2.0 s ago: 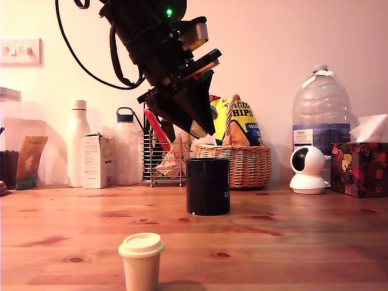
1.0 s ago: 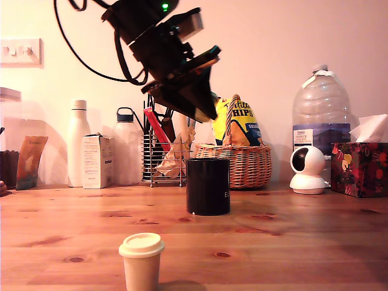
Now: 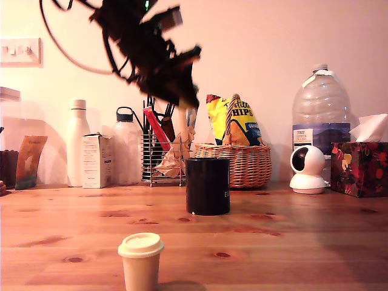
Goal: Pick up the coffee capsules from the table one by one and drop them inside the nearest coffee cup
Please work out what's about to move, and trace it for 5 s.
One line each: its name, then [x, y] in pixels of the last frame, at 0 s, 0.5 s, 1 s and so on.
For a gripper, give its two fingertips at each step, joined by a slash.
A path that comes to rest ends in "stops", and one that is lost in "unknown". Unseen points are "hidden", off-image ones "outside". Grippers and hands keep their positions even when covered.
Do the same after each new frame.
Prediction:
small cream cup-shaped coffee capsule: [189, 96] [198, 97] [203, 130] [204, 138] [206, 136] hidden hidden hidden hidden hidden hidden
gripper: [189, 105]/[198, 102] [205, 118]/[215, 116] [205, 143]/[215, 143] [202, 153]/[211, 153] [206, 147]/[215, 147] [197, 150]/[222, 150] [199, 139]/[213, 138] [198, 62]/[198, 62] [188, 50]/[188, 50] [165, 80]/[165, 80] [147, 134]/[147, 134]

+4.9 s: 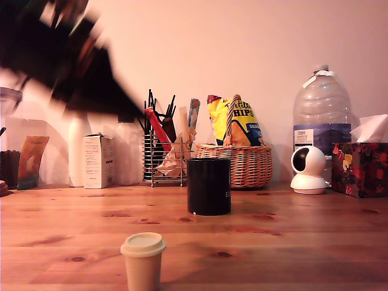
small cream cup-shaped coffee capsule: [142, 263] [142, 263] [142, 263] [142, 263] [142, 263] [142, 263] [142, 263] [142, 262] [143, 262] [145, 261] [149, 254]
gripper: [150, 120]/[150, 120] [132, 171]/[132, 171] [91, 201]/[91, 201] [73, 225]/[73, 225] [69, 225]/[78, 221] [88, 240]/[97, 243] [108, 243]/[120, 250] [139, 255]/[151, 264] [141, 273]/[153, 284] [145, 275]/[150, 280] [149, 268]/[153, 273]

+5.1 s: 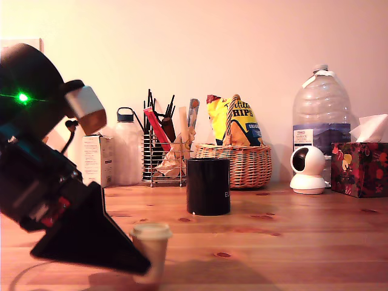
small cream cup-shaped coffee capsule: [150, 252] [135, 163] [138, 133] [144, 115] [169, 96] [194, 104] [199, 119] [203, 135] hidden hidden hidden
gripper: [147, 266]/[151, 270] [134, 175]/[140, 175] [138, 140]/[146, 137] [142, 121]/[150, 119] [167, 109]/[175, 105] [188, 110]/[195, 107] [202, 124]/[210, 121] [200, 144]/[207, 143] [199, 145]/[207, 144] [193, 146]/[207, 144] [185, 149]/[210, 146]

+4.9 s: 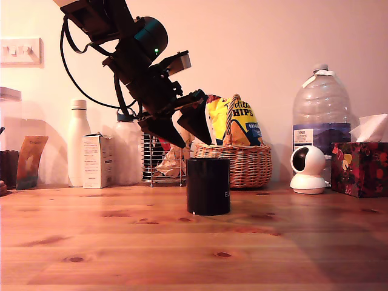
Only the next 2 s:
gripper: [185, 147]/[212, 144] [182, 126]/[194, 123] [160, 74]/[160, 74] [84, 94]/[84, 94] [13, 107]/[14, 107]

